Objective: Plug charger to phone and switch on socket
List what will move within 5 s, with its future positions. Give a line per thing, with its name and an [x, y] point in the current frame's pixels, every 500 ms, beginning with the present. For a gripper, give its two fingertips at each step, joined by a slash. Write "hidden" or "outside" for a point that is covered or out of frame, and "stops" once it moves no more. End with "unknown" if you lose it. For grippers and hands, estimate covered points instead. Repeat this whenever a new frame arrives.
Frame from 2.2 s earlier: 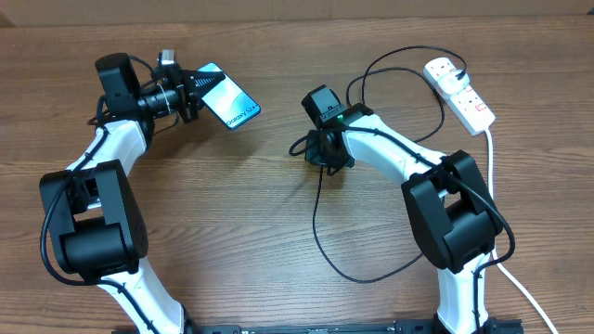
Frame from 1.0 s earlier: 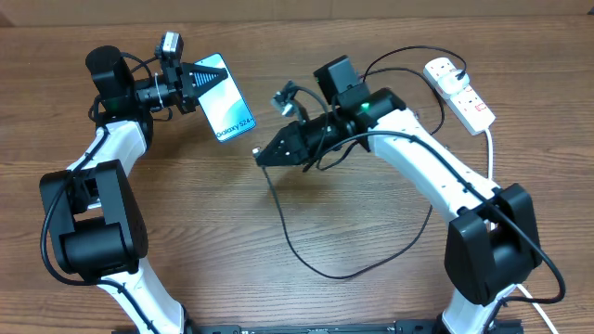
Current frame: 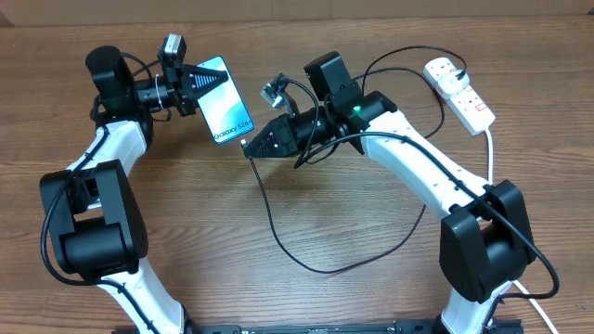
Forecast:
Galaxy smartphone: [224, 100] [230, 101] [230, 101] [230, 101] [232, 101] stops
robot's left gripper: [227, 79]/[227, 79] [234, 80]/[234, 80] [234, 81]/[234, 81] [234, 81]/[234, 81] [239, 80]/[239, 80] stops

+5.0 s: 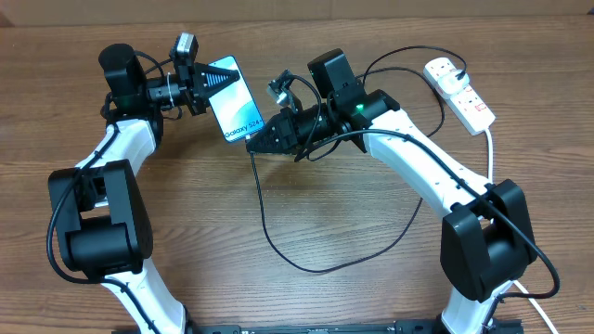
Galaxy smartphone: [235, 99] [236, 99] [234, 98] [213, 95] [208, 94] [208, 94] [208, 95] [208, 96] [210, 97] [214, 99] [216, 99]
black charger cable plug: [249, 144] [250, 144] [261, 143] [299, 155] [311, 156] [315, 154] [308, 154] [286, 158] [255, 159] [231, 156] [233, 151]
robot's left gripper: [239, 79]/[239, 79] [239, 79]/[239, 79] [240, 78]/[240, 78] [203, 73]/[203, 73] [207, 73]/[207, 73] [207, 73]/[207, 73] [208, 74]/[208, 74] [208, 75]/[208, 75] [208, 77]/[208, 77] [218, 78]/[218, 78] [218, 78]/[218, 78]
robot's right gripper: [250, 148]/[250, 148] [251, 149]/[251, 149] [257, 145]/[257, 145] [305, 150]/[305, 150] [310, 157]/[323, 156] [322, 160]/[325, 160] [300, 158]/[300, 158] [290, 152]/[290, 152] [262, 162]/[262, 162] [232, 167]/[232, 167] [240, 152]/[240, 152]

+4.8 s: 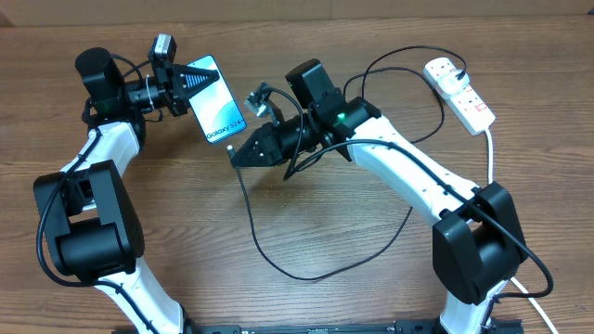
Galaxy smartphone: [216, 99] [216, 99] [216, 99] [218, 99] [220, 99] [222, 98] [224, 97] [227, 98] [231, 100] [237, 106] [240, 113]
black charger cable plug: [232, 154] [233, 150] [233, 148] [234, 146] [236, 144] [238, 143] [240, 142] [243, 143] [247, 147] [251, 151] [256, 157]
robot's left gripper: [218, 78]/[218, 78] [218, 78]/[218, 78] [218, 78]/[218, 78] [218, 78]/[218, 78] [223, 79]/[223, 79] [225, 78]/[225, 78] [226, 77]/[226, 76] [228, 76]/[228, 76] [240, 81]/[240, 81] [241, 84]/[241, 84] [243, 92]/[243, 92]
robot's right gripper: [236, 162]/[236, 162] [240, 150]/[240, 150] [236, 154]/[236, 154] [235, 154]/[235, 154] [236, 153]/[236, 153] [240, 150]/[240, 150] [245, 144]/[245, 144] [244, 142]/[244, 142] [248, 132]/[255, 133] [283, 116]/[293, 120] [299, 123]/[313, 127]

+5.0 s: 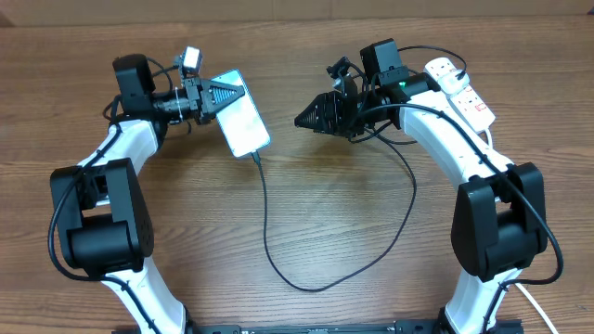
Galaxy smartphone: [240, 113] [237, 140] [236, 147] [243, 149] [243, 156] [240, 160] stops
black charger cable plug: [256, 157] [252, 178] [244, 187] [247, 191] [249, 197] stops
robot's left gripper: [243, 92]/[243, 92] [236, 124]/[236, 124] [244, 123]/[244, 123] [250, 136]/[250, 136] [237, 142]/[249, 140] [227, 146]/[243, 143] [212, 146]/[232, 143] [202, 146]/[225, 143] [173, 63]/[201, 60] [156, 36]/[188, 34] [149, 35]/[203, 31]
robot's right gripper: [299, 123]/[313, 127] [301, 126]/[318, 129] [294, 134]/[313, 137] [296, 136]/[315, 139] [297, 136]/[316, 139] [297, 137]/[316, 139] [297, 137]/[316, 139] [299, 136]/[319, 138] [338, 103]/[363, 105] [424, 85]/[450, 95] [462, 75]/[492, 91]

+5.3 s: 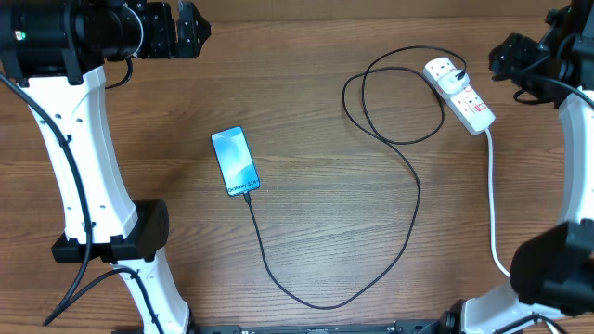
robot's right gripper: [493, 57]/[523, 73] [496, 63]/[524, 77] [485, 80]/[512, 93] [476, 84]/[501, 96] [475, 83]/[500, 96] [473, 87]/[497, 100] [473, 88]/[497, 102] [480, 95]/[504, 109] [473, 89]/[497, 102] stops

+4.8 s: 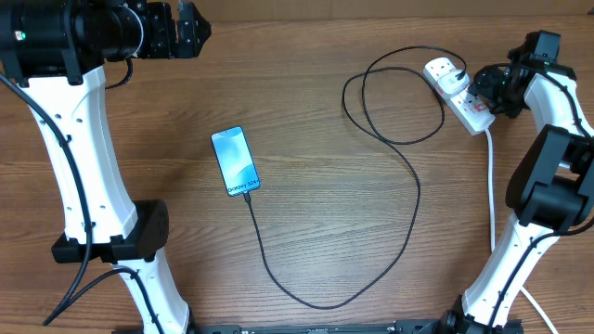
robot's right gripper: [471, 90]/[495, 103] [468, 90]/[492, 103] [467, 92]/[493, 105] [491, 66]/[521, 80] [489, 27]/[536, 43] [485, 57]/[543, 76] [477, 60]/[533, 77] [473, 54]/[541, 52] [444, 127]/[501, 120] [440, 165]/[494, 160] [430, 181]/[479, 176]

